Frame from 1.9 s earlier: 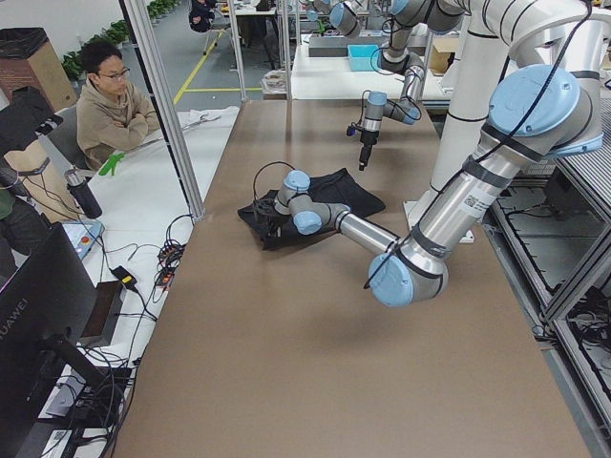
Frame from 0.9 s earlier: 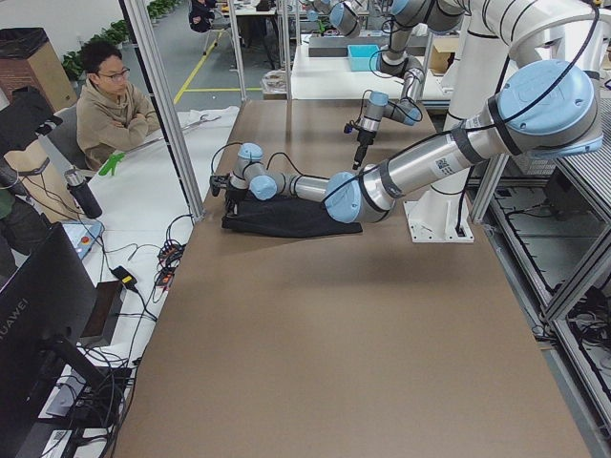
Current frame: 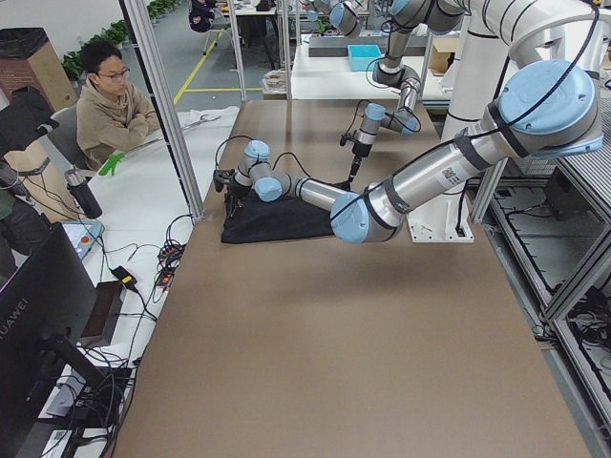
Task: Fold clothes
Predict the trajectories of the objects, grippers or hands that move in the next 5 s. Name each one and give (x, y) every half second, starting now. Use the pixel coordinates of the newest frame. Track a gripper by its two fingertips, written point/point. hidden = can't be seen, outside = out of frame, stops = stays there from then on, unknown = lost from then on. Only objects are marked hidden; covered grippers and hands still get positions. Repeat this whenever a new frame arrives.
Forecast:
black T-shirt: (287, 213) (287, 213) (287, 213) (287, 213) (292, 210) (299, 206) (306, 202) (312, 200) (317, 199) stops
left gripper: (228, 219)/(231, 211) (232, 227)/(236, 220) (235, 232)/(239, 226) (237, 234)/(240, 230) (238, 234)/(241, 231) (238, 234)/(241, 231) (239, 234)/(241, 231) (239, 232)/(243, 228) (240, 230)/(244, 224) stops
right gripper: (347, 183)/(350, 183) (341, 184)/(348, 185) (338, 185)/(346, 187) (340, 186)/(346, 188) (343, 181)/(347, 183) (346, 175)/(350, 176) (349, 168)/(352, 169) (356, 167)/(360, 169) (364, 166)/(369, 170) (346, 171)/(351, 175) (321, 177)/(326, 179)

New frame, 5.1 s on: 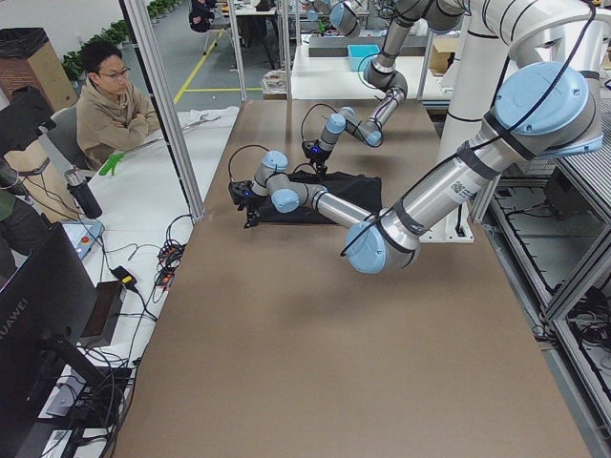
left gripper: (244, 228)/(248, 221) (245, 227)/(249, 220) (247, 226)/(250, 219) (250, 222)/(254, 216) (254, 219)/(257, 213) (257, 218)/(260, 212) (260, 217)/(263, 211) (262, 216)/(265, 210) (263, 215)/(266, 209) (265, 215)/(267, 208) (299, 219)/(301, 212)
right gripper: (317, 177)/(322, 179) (320, 171)/(324, 175) (324, 167)/(327, 171) (341, 172)/(345, 174) (359, 176)/(363, 177) (362, 179)/(366, 180) (366, 181)/(369, 182) (368, 182)/(371, 183) stops

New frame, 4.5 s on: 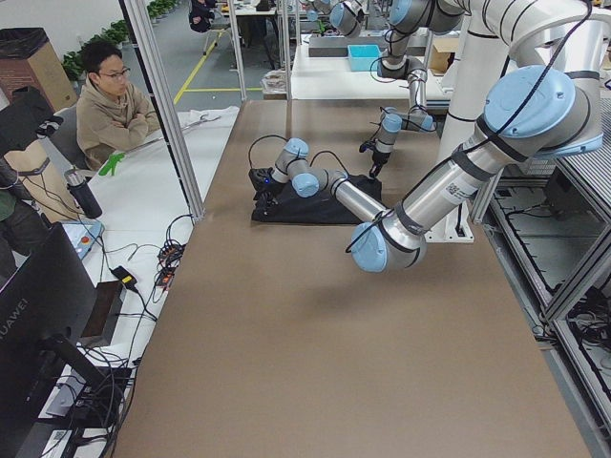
left gripper: (264, 215)/(266, 208) (298, 218)/(300, 212) (333, 222)/(334, 215) (368, 226)/(368, 219) (375, 229)/(375, 222) (380, 231)/(380, 224) (385, 233)/(385, 226) (383, 230)/(383, 226) (384, 221)/(384, 218) (385, 206)/(385, 203) (365, 199)/(365, 196)
right gripper: (369, 178)/(372, 179) (370, 178)/(373, 179) (370, 177)/(374, 178) (370, 177)/(374, 178) (370, 177)/(374, 177) (370, 177)/(374, 177) (370, 177)/(374, 177) (371, 177)/(374, 177) (372, 174)/(374, 175) (374, 170)/(376, 171) (358, 166)/(361, 167)

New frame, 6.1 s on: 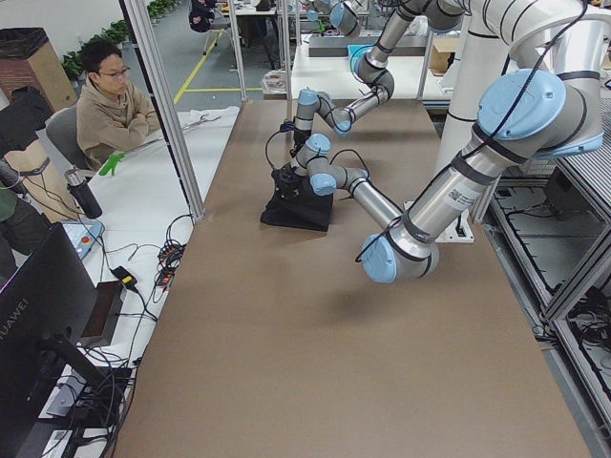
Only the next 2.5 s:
left gripper: (281, 198)/(283, 195) (262, 210)/(265, 205) (248, 229)/(251, 225) (238, 253)/(241, 252) (229, 304)/(232, 305) (224, 385)/(227, 388)
right gripper: (292, 158)/(295, 159) (267, 161)/(271, 158) (257, 154)/(262, 150) (259, 140)/(264, 138) (265, 123)/(268, 122) (273, 101)/(277, 101)

